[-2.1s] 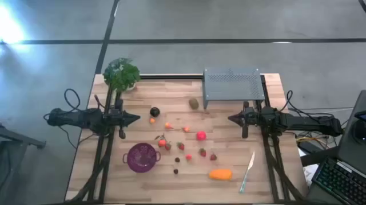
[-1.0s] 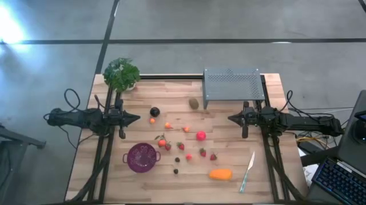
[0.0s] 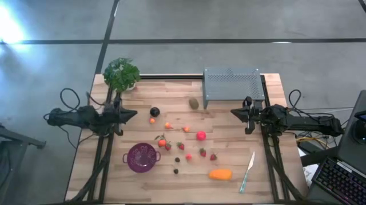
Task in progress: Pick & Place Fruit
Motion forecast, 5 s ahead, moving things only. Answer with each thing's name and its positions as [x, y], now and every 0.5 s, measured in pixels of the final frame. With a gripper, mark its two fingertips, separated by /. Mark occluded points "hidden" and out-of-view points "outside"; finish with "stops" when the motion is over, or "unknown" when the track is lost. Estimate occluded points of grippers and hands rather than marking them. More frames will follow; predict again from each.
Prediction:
purple colander: [141, 158] [141, 158] [141, 158] [141, 158] [141, 158] [141, 158] [141, 158] [141, 157] [141, 157] [144, 154] [155, 141]
robot's left gripper: [139, 113]/[140, 113] [143, 118]/[143, 119] [140, 130]/[140, 135] [138, 141]/[139, 144] [138, 145]/[139, 148] [138, 144]/[139, 147] [138, 141]/[139, 144] [138, 142]/[139, 145] [139, 143]/[139, 145] [140, 142]/[140, 142] [150, 123]/[151, 123]
robot's right gripper: [231, 111]/[231, 111] [228, 110]/[228, 110] [222, 112]/[222, 112] [221, 114]/[221, 114] [221, 114]/[221, 114] [221, 114]/[221, 114] [221, 114]/[221, 114] [221, 114]/[221, 114] [221, 114]/[221, 114] [220, 117]/[220, 117] [212, 125]/[212, 125]

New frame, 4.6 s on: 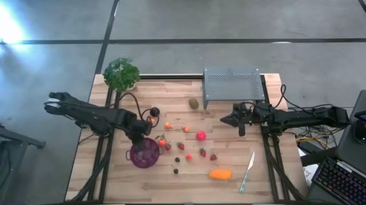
purple colander: [144, 153] [157, 138] [171, 123] [182, 118] [187, 118] [188, 117] [191, 114] [196, 104] [202, 89] [209, 77] [214, 76]
robot's left gripper: [141, 140]/[141, 140] [152, 119]/[152, 119] [164, 108]/[164, 108] [174, 104]/[174, 104] [178, 104]/[178, 104] [180, 103]/[180, 103] [180, 102]/[181, 103] [169, 90]/[174, 97] [164, 89]/[170, 96] [167, 92]/[173, 99] [171, 92]/[175, 99]
robot's right gripper: [220, 120]/[220, 120] [210, 125]/[210, 125] [202, 124]/[202, 122] [201, 123]/[202, 117] [201, 119]/[202, 115] [201, 116]/[201, 115] [201, 116]/[201, 116] [206, 107]/[206, 107] [212, 89]/[212, 89] [224, 77]/[224, 77] [229, 79]/[228, 79]

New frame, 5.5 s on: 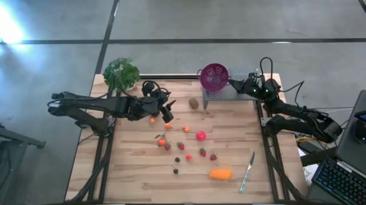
purple colander: [214, 77] [215, 76] [215, 75] [217, 75] [219, 75] [220, 75] stops
robot's right gripper: [227, 80]/[227, 80] [228, 79]/[228, 79] [228, 78]/[228, 78] [229, 78]/[229, 79] [229, 81]/[229, 82] [230, 82]/[230, 84] [231, 83]/[230, 85] [235, 87]/[238, 88] [238, 81]/[240, 81] [236, 99]/[236, 98] [224, 114]/[224, 114]

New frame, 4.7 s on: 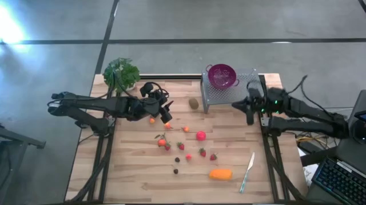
robot's left gripper: [168, 93]/[173, 100] [168, 93]/[173, 100] [168, 93]/[173, 100] [167, 93]/[172, 100] [167, 93]/[172, 100] [167, 94]/[172, 101] [167, 94]/[171, 101] [166, 98]/[170, 105] [172, 111]/[173, 119] [171, 115]/[172, 122] [171, 116]/[172, 124]
robot's right gripper: [231, 106]/[231, 106] [219, 117]/[219, 117] [209, 113]/[209, 113] [210, 105]/[210, 105] [212, 101]/[212, 101] [209, 108]/[209, 108] [219, 126]/[219, 126] [227, 141]/[227, 141] [225, 157]/[225, 157] [220, 159]/[220, 158] [214, 162]/[217, 155]

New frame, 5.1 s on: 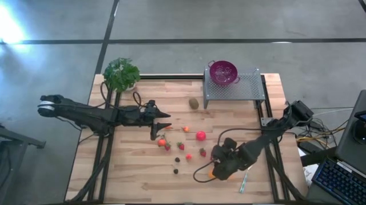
red strawberry: [213, 157] hidden hidden hidden hidden hidden [214, 135] [219, 101] [222, 74] hidden hidden
robot's right gripper: [213, 162]/[217, 154] [212, 161]/[216, 151] [212, 161]/[214, 153] [212, 158]/[215, 152] [212, 157]/[214, 153] [212, 157]/[214, 152] [213, 141]/[214, 136] [216, 103]/[218, 98] [220, 77]/[223, 74] stops

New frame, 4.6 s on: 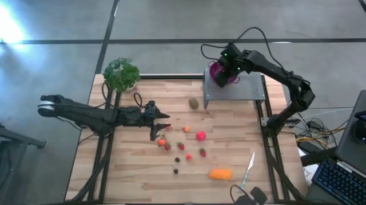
robot's right gripper: [220, 77]/[223, 74] [220, 77]/[224, 73] [222, 75]/[226, 70] [219, 100]/[222, 94] [215, 128]/[217, 121] [210, 148]/[212, 141] [205, 156]/[207, 147] [203, 158]/[205, 149] [201, 157]/[204, 147] [200, 155]/[204, 146] [202, 151]/[205, 145]

